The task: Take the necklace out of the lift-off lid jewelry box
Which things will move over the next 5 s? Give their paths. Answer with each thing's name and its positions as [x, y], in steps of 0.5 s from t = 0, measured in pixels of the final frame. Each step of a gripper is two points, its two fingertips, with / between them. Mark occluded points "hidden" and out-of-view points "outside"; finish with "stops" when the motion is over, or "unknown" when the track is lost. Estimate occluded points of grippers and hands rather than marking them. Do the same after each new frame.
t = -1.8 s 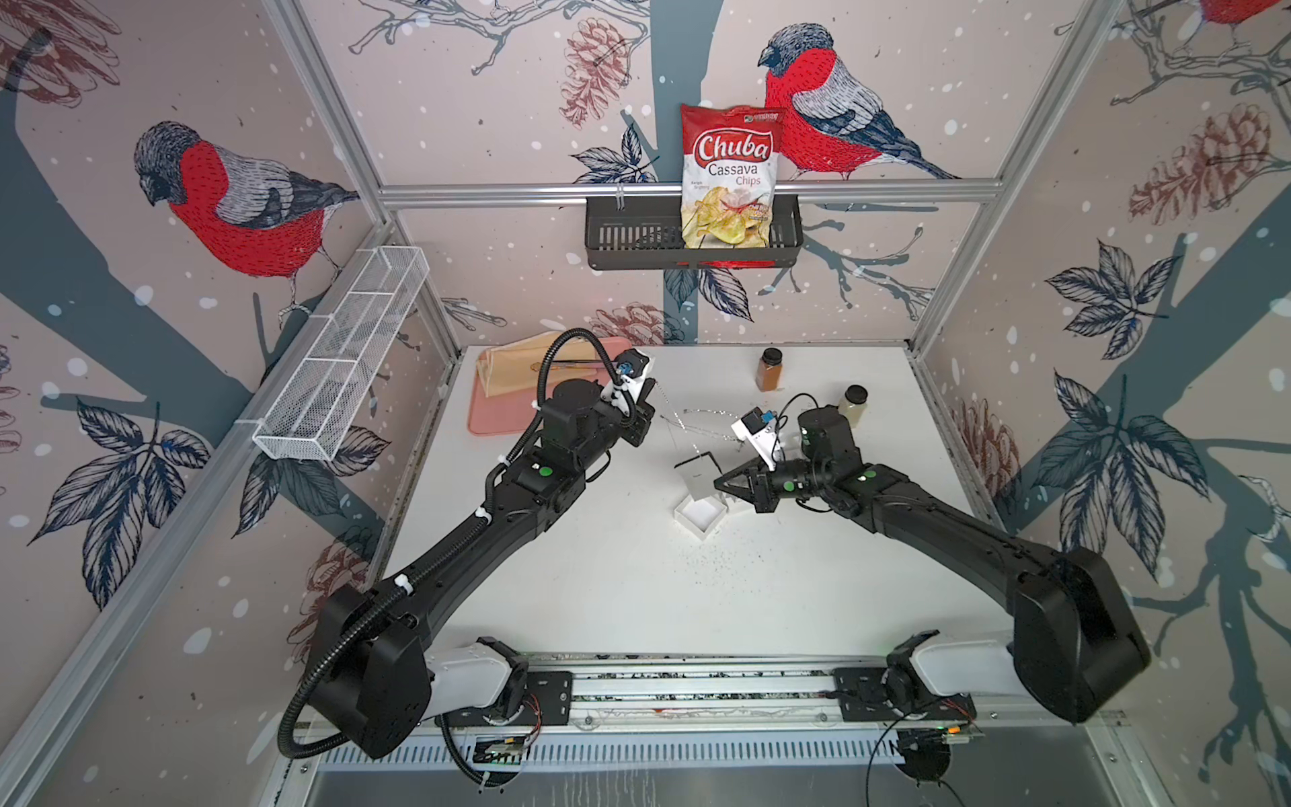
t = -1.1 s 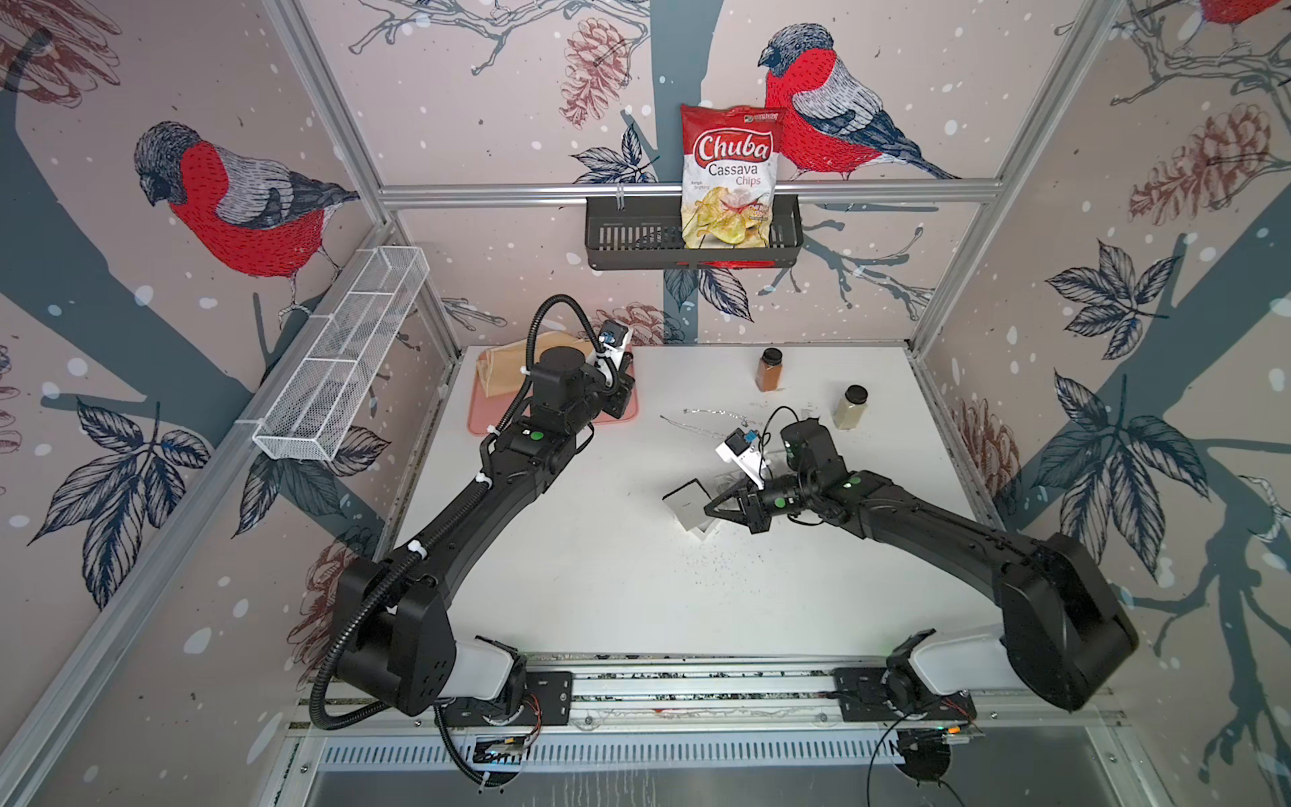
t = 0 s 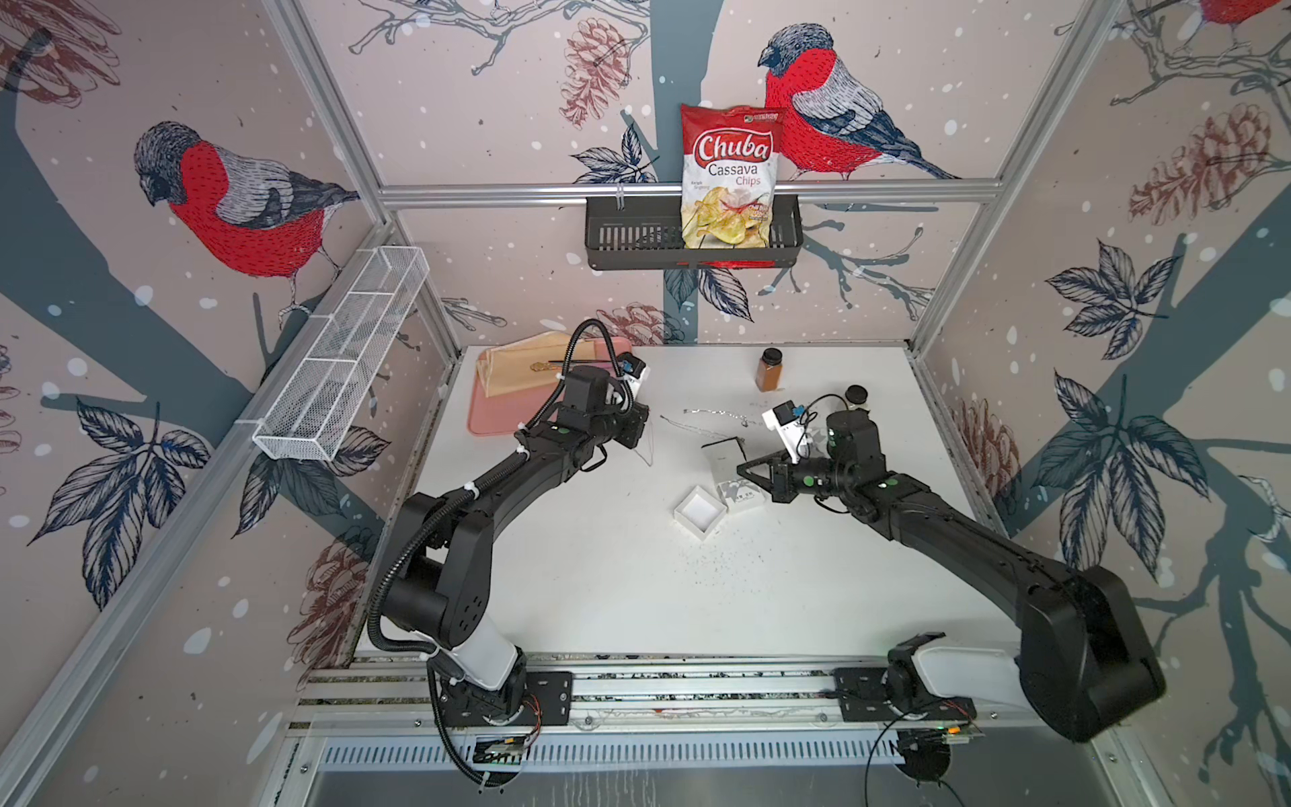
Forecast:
thin silver necklace: [643, 448] [649, 446] [634, 433] [641, 437] [659, 443] [665, 446] stops
grey square foam insert: [726, 458] [726, 458] [726, 458] [727, 457] [729, 455] [733, 452] [735, 451] [733, 453] [722, 465] [709, 486] [701, 503]
robot's left gripper: [646, 409]/[647, 409] [650, 411]/[651, 412] [631, 379]/[632, 380] [652, 406]/[653, 406] [690, 428]/[691, 428] [705, 442]/[706, 443] [710, 450]/[711, 450] [711, 449]/[715, 452] [699, 435]/[711, 442] [642, 438]/[661, 447] [623, 445]/[644, 454]
robot's right gripper: [738, 469]/[739, 469] [740, 468]/[740, 468] [741, 468]/[741, 467] [742, 467]/[742, 467] [744, 466]/[744, 466] [748, 464]/[748, 464] [750, 462]/[751, 462] [751, 462]/[752, 462] [745, 466]/[746, 466] [724, 496]/[724, 496] [717, 513]/[717, 513]

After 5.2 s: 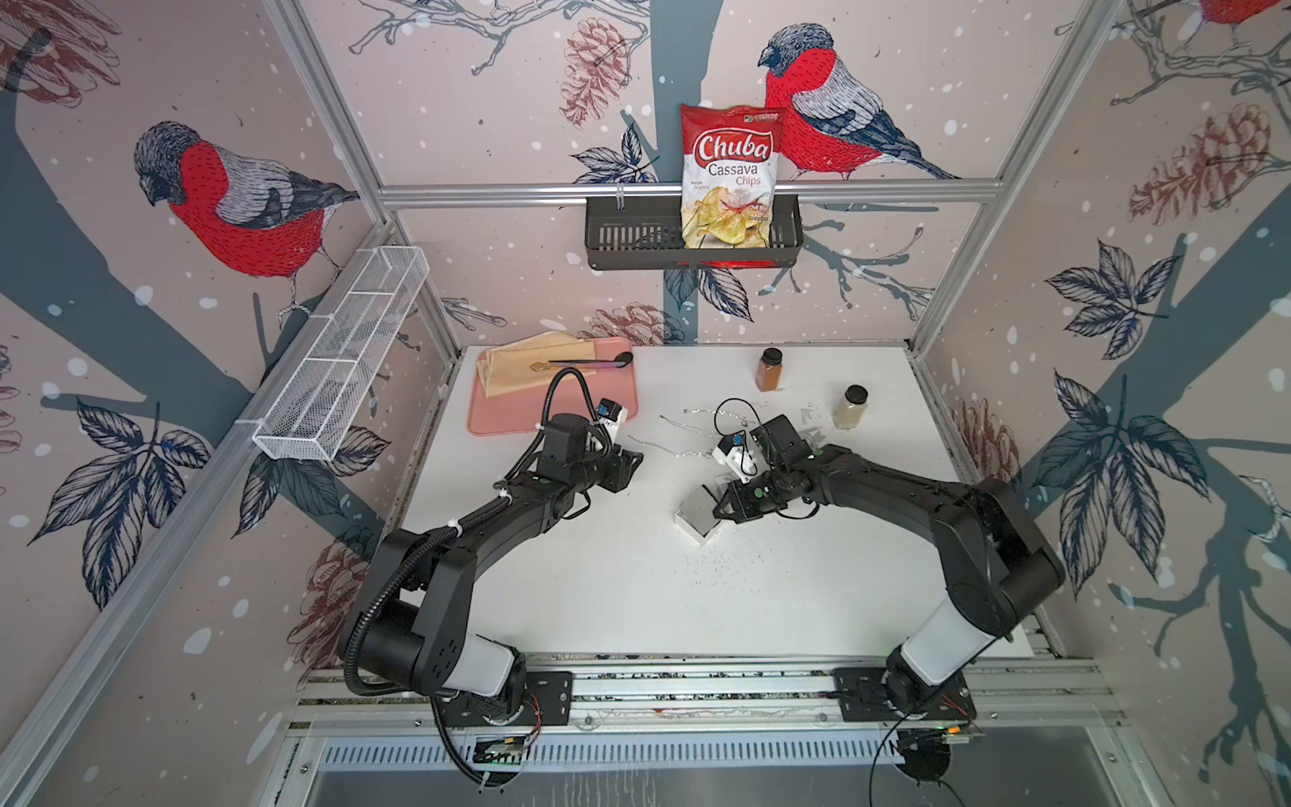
robot's left gripper: [621, 448]/[642, 457] [625, 453]/[645, 464] [635, 462]/[653, 474] [642, 464]/[658, 478] [641, 461]/[658, 475] [641, 460]/[658, 474] [641, 460]/[659, 474] [640, 456]/[658, 470] [640, 455]/[657, 470] [635, 454]/[654, 467] [627, 452]/[647, 466]

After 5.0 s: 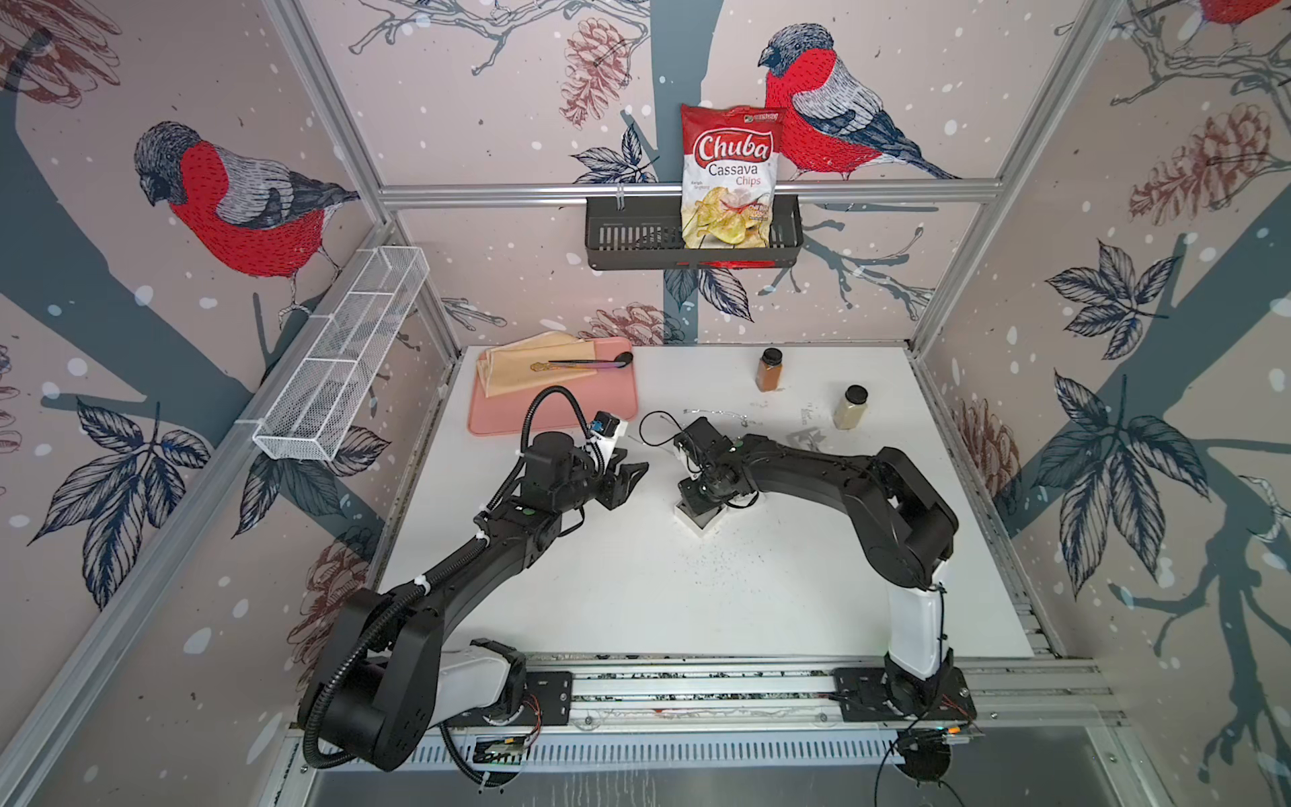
grey square foam insert: [698, 510] [680, 531] [678, 532] [679, 533] [680, 533] stops
white jewelry box base: [698, 514] [680, 535] [680, 536] [680, 537] [680, 537] [681, 537] [683, 535] stops
robot's left gripper: [627, 452]/[647, 466] [620, 453]/[641, 466] [616, 449]/[638, 461] [610, 447]/[633, 458] [595, 442]/[620, 451] [592, 441]/[618, 450] stops
robot's right gripper: [693, 501]/[693, 501] [675, 516]/[678, 514] [662, 537]/[664, 534] [675, 514]/[678, 511] [696, 523]/[700, 520] [693, 521]/[695, 519] [698, 531]/[700, 529] [699, 528]/[703, 525] [702, 495]/[740, 476] [718, 487]/[759, 473] [720, 490]/[759, 478]

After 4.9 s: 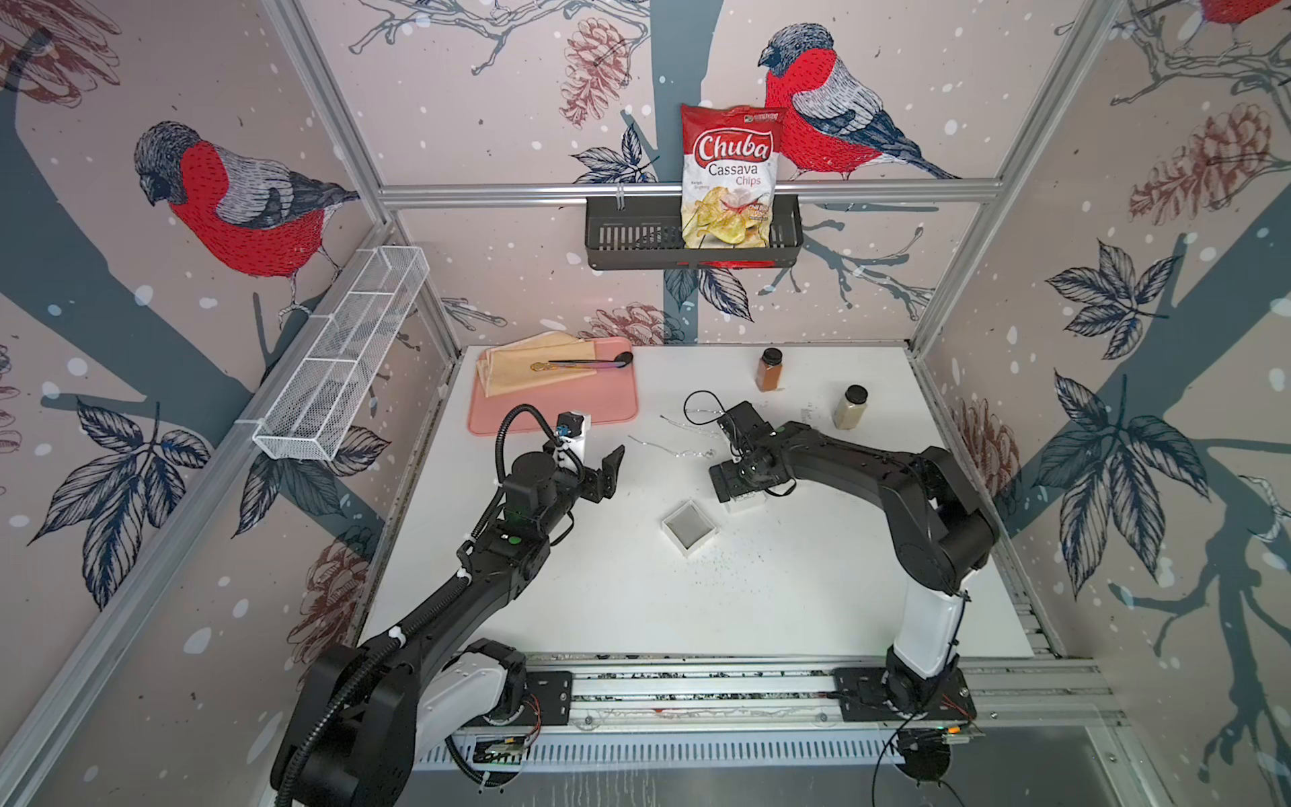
white box lid with silver bow: [740, 490] [740, 490] [740, 490] [726, 496] [704, 511] [693, 521] stops
robot's right gripper: [719, 489]/[759, 476] [721, 494]/[758, 484] [723, 495]/[757, 485] [710, 492]/[744, 479] [686, 516]/[716, 497] [679, 526]/[709, 506] [675, 530]/[705, 509] [672, 532]/[701, 511] [672, 530]/[702, 509] [675, 519]/[697, 504] [677, 516]/[699, 500]

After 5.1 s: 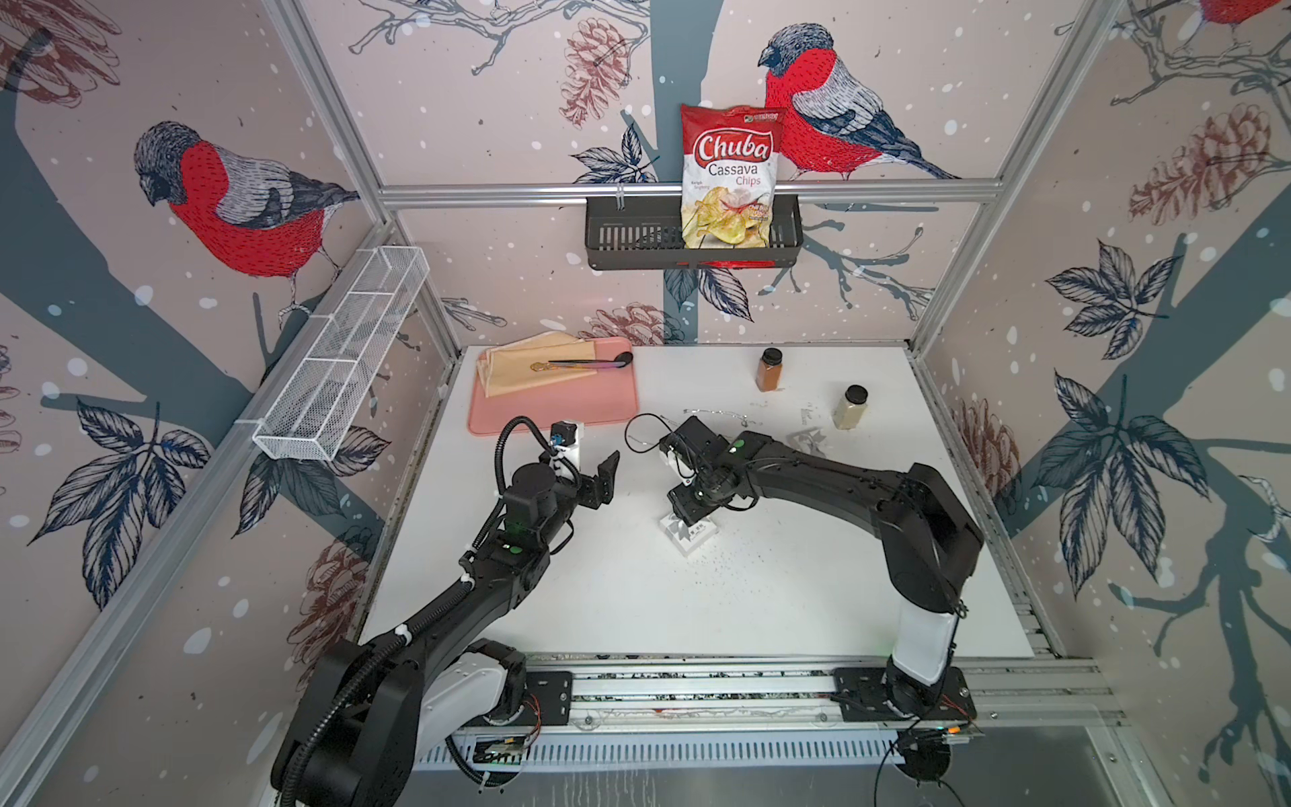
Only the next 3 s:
robot's left gripper: [579, 445]/[617, 454] [580, 439]/[618, 448] [574, 437]/[614, 446] [515, 443]/[557, 441] [499, 462]/[542, 456] stops
robot's right gripper: [676, 513]/[699, 498] [680, 525]/[697, 512] [684, 514]/[703, 502] [751, 422]/[786, 416] [861, 450]/[912, 464] stops

